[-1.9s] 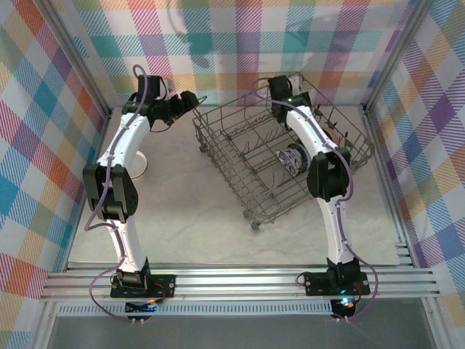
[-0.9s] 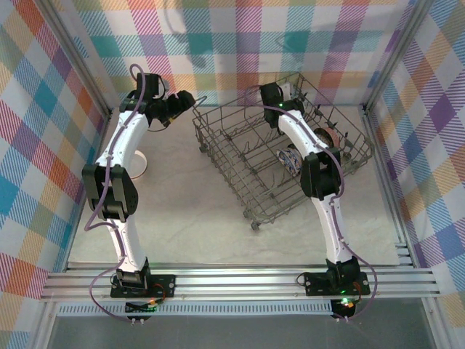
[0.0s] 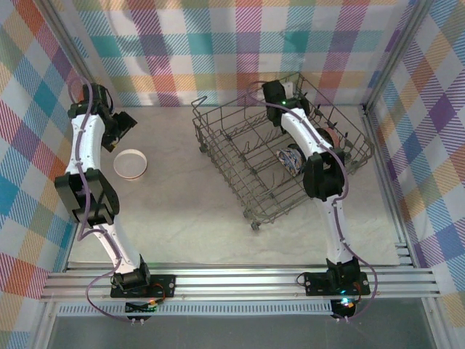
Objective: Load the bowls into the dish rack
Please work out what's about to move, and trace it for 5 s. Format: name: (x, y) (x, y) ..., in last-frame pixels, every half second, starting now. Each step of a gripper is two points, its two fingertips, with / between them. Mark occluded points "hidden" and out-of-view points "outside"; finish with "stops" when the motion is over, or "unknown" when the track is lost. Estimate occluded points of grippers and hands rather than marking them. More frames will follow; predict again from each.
orange bowl with white inside: (131, 164) (131, 164) (131, 164) (129, 165) (128, 165) (130, 159) (136, 142) (143, 125) (151, 113) (160, 105) (169, 97)
robot's left gripper: (116, 144)/(131, 128) (131, 156)/(141, 142) (132, 160)/(139, 150) (134, 157)/(138, 152) (136, 156)/(138, 154) (142, 153)/(143, 151) (140, 144)/(141, 144) (147, 117)/(147, 116) (162, 85)/(162, 84) (176, 82)/(176, 81) (176, 80)/(176, 80)
robot's right gripper: (290, 111)/(305, 107) (294, 99)/(310, 97) (293, 99)/(309, 97) (292, 100)/(308, 98) (292, 100)/(308, 98) (291, 103)/(307, 100) (292, 103)/(308, 100) (274, 98)/(291, 95) (195, 95)/(207, 87) (188, 99)/(198, 94) (182, 98)/(191, 93)

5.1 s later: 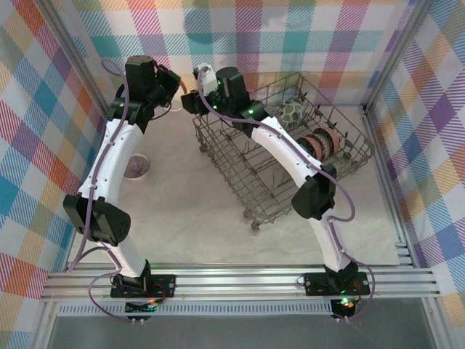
orange bowl with white inside: (171, 95) (176, 95) (180, 93) (183, 93) (191, 90) (234, 79) (270, 83) (282, 93) (284, 105) (281, 112) (278, 116)
robot's left gripper: (177, 79)/(177, 78) (183, 79)/(183, 79) (187, 76)/(187, 76) (190, 78)/(193, 73) (188, 78)/(195, 64) (180, 78)/(190, 60) (181, 96)/(192, 81) (181, 111)/(193, 98) stops
robot's right gripper: (182, 98)/(191, 94) (187, 95)/(193, 93) (195, 90)/(197, 89) (199, 90)/(200, 89) (209, 85)/(210, 85) (250, 77)/(251, 77) (287, 83)/(288, 82) (292, 99)/(293, 99) (292, 107)/(293, 106) (289, 107)/(290, 107) (284, 109)/(285, 109)

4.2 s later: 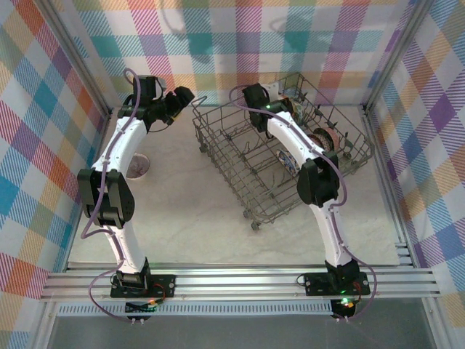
orange bowl with white inside: (283, 109) (281, 113) (277, 117) (276, 118) (275, 119) (274, 121) hidden hidden hidden hidden hidden
pale lilac bowl: (134, 167) (134, 167) (134, 167) (134, 167) (134, 167) (134, 167) (133, 166) (132, 166) (131, 165) (135, 143) (141, 121)
robot's left gripper: (180, 111)/(192, 98) (180, 112)/(192, 99) (180, 114)/(192, 100) (162, 120)/(174, 106) (142, 134)/(155, 119) (132, 157)/(147, 142) (136, 163)/(149, 151) (137, 164)/(147, 157) (141, 163)/(144, 160) (143, 152)/(145, 151) (148, 103)/(148, 101)
robot's right gripper: (291, 107)/(292, 107) (287, 107)/(288, 107) (284, 110)/(284, 110) (281, 112)/(284, 111) (275, 116)/(282, 113) (268, 122)/(283, 116) (271, 113)/(290, 107) (268, 112)/(287, 107) (268, 111)/(287, 105) (266, 107)/(286, 102) (243, 98)/(262, 92)

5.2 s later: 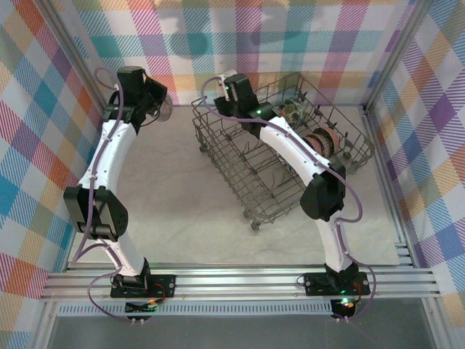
pale lilac bowl: (158, 108) (164, 103) (170, 98) (174, 95) (174, 95) (176, 95) (178, 94) (183, 92) (198, 87) hidden hidden
robot's left gripper: (161, 91)/(162, 89) (176, 70)/(177, 68) (178, 74)/(179, 72) (179, 73)/(180, 72) (181, 74)/(181, 72) (184, 75)/(185, 69) (184, 81)/(189, 63) (184, 78)/(190, 53) (173, 77)/(179, 53) (162, 85)/(169, 63) (173, 106)/(182, 88)
robot's right gripper: (222, 100)/(239, 93) (194, 96)/(207, 88) (181, 93)/(195, 87) (187, 91)/(201, 88) (189, 87)/(197, 85) (195, 83)/(198, 82) (200, 79)/(202, 79) (204, 80)/(206, 80) (222, 83)/(224, 82) (251, 76)/(253, 76) (277, 101)/(279, 101)

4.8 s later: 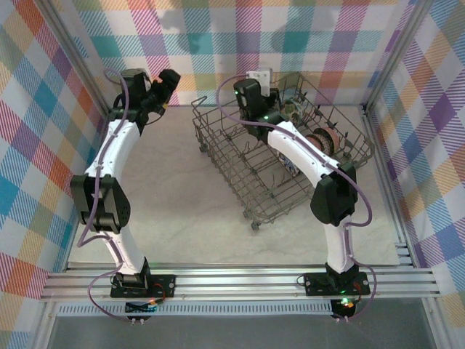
robot's left gripper: (168, 97)/(177, 78) (177, 112)/(187, 96) (180, 116)/(189, 100) stops
robot's right gripper: (271, 90)/(273, 90) (275, 111)/(276, 110) (267, 115)/(269, 114) (264, 117)/(266, 116) (259, 120)/(261, 120) (258, 121)/(260, 120) (255, 123)/(261, 120) (250, 128)/(259, 124) (243, 133)/(257, 129) (237, 131)/(251, 127) (233, 134)/(248, 130)

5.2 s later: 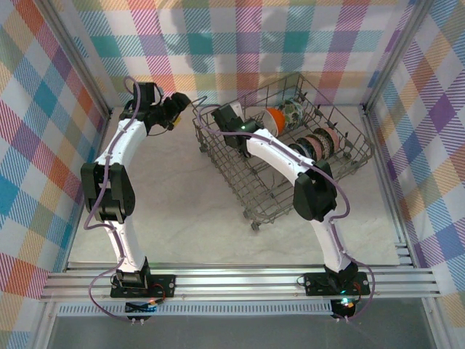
green leaf-patterned bowl: (291, 113) hidden hidden hidden (291, 113) (285, 113) (276, 113) (274, 115) (272, 116) (273, 125) (273, 129)
orange bowl with white inside: (274, 121) hidden (274, 121) (274, 121) (273, 121) (265, 118) (255, 118) (252, 119) (251, 120) (248, 125) (248, 128)
pale lilac bowl: hidden (247, 137) (247, 137) (247, 136) (246, 136) (236, 130) (226, 128) (223, 128) (222, 129) (217, 130) (217, 132)
gray wire dish rack: (280, 149) (280, 149) (280, 149) (279, 149) (278, 148) (267, 145) (256, 144) (253, 144) (250, 145) (242, 151) (238, 153)
blue and white floral bowl: hidden (290, 161) (290, 161) (289, 161) (288, 161) (272, 159) (259, 160) (255, 161) (252, 162) (241, 168) (238, 170)
dark-rimmed blue bowl: (302, 154) (302, 154) (302, 154) (301, 155) (300, 156) (285, 156) (272, 156) (268, 158) (264, 159) (254, 166) (251, 170)
pink patterned bowl: (312, 148) hidden hidden hidden hidden (297, 152) (284, 153) (280, 154) (277, 156) (266, 165) (262, 169)
brown lattice-patterned bowl: (321, 144) (321, 144) hidden hidden hidden hidden (294, 150) (291, 151) (288, 153) (278, 164) (275, 169)
pink patterned bowl: (329, 140) (329, 140) hidden hidden hidden hidden (304, 146) (301, 148) (299, 150) (289, 162) (286, 168)
robot's left gripper: (181, 117)/(190, 104) (179, 114)/(194, 101) (201, 143)/(221, 135) (207, 147)/(221, 142) (214, 138)/(215, 138) (197, 126)/(197, 126) (181, 124)/(182, 124) (179, 124)/(179, 124) (176, 123)/(177, 123) (169, 119)/(170, 119) (162, 126)/(172, 123)
robot's right gripper: (234, 132)/(251, 127) (251, 110)/(273, 106) (278, 119)/(302, 115) (296, 130)/(321, 128) (310, 135)/(335, 134) (310, 132)/(335, 132) (334, 122)/(357, 126) (342, 134)/(364, 138) (332, 152)/(351, 155) (319, 171)/(338, 175) (321, 173)/(343, 177)

